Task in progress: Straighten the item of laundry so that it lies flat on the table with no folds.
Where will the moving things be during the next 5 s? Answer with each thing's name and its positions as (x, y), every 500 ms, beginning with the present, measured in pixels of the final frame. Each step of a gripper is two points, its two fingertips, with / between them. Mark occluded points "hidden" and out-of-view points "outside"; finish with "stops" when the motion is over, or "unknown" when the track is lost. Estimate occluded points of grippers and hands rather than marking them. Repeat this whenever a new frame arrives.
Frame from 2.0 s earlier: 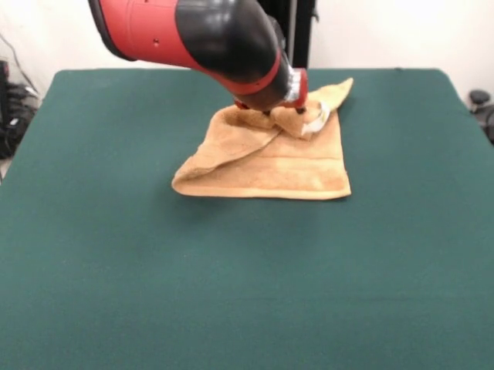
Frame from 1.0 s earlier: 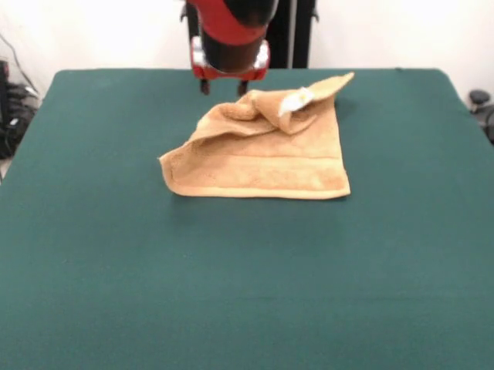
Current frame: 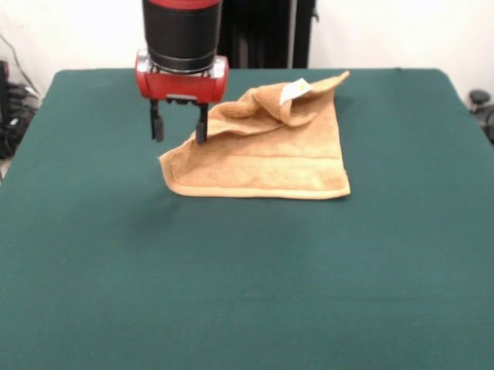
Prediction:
red robot gripper with black fingers: (158, 140)/(201, 143) (184, 154)/(227, 153) (226, 151)/(268, 147) (259, 122)/(297, 116) (273, 112)/(309, 105) (257, 131)/(293, 126) (221, 160)/(259, 156) (201, 169)/(242, 167) (193, 160)/(234, 159) (222, 117)/(259, 115) (233, 123)/(269, 119)

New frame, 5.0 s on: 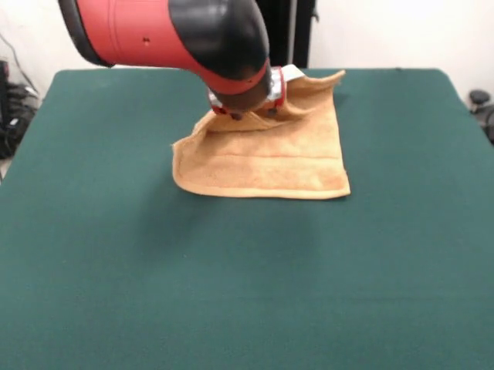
red robot gripper with black fingers: (237, 119)/(272, 114) (199, 165)/(237, 163) (195, 175)/(238, 176) (178, 166)/(220, 167) (209, 154)/(245, 152) (228, 156)/(264, 154) (241, 118)/(274, 116) (244, 72)/(276, 70) (227, 48)/(261, 45) (188, 103)/(224, 99) (183, 145)/(224, 142)

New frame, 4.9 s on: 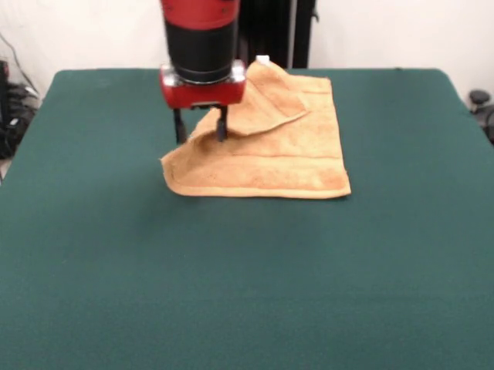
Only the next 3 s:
orange towel: (263, 140) (263, 140) (263, 140) (263, 138) (262, 130) (249, 133) (240, 138)
red robot gripper with black fingers: (181, 143)/(222, 140) (200, 162)/(242, 159) (198, 180)/(238, 177) (219, 137)/(255, 132) (215, 102)/(249, 96) (184, 129)/(218, 126) (142, 146)/(182, 147)

